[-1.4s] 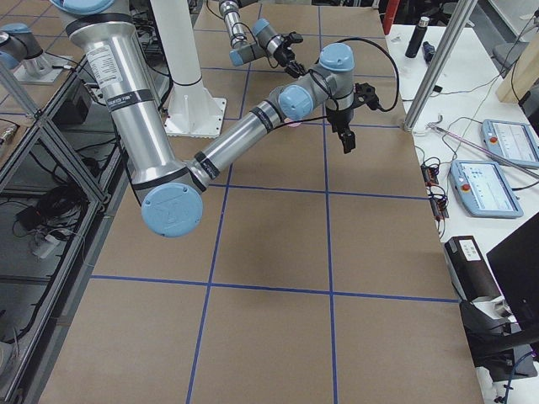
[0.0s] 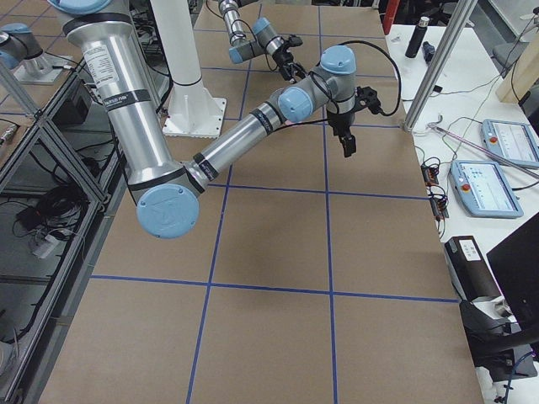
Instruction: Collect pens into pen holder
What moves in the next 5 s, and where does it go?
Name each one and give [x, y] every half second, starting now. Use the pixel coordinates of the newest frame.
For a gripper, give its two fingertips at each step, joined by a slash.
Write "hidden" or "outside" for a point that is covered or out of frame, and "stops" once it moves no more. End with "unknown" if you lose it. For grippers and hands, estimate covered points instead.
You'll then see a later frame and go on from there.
robot's left gripper: [307, 84]/[298, 88] [301, 61]/[292, 67] [307, 28]/[299, 36] [309, 6]/[301, 13] outside outside outside stops
robot's right gripper: [337, 136]/[347, 155] [336, 161]/[344, 182] [322, 206]/[327, 232] [297, 252]/[303, 281] [279, 272]/[282, 303] [279, 272]/[282, 303] [280, 272]/[283, 303] [280, 272]/[283, 303] [281, 271]/[285, 302] [278, 272]/[281, 303] [277, 272]/[280, 303]

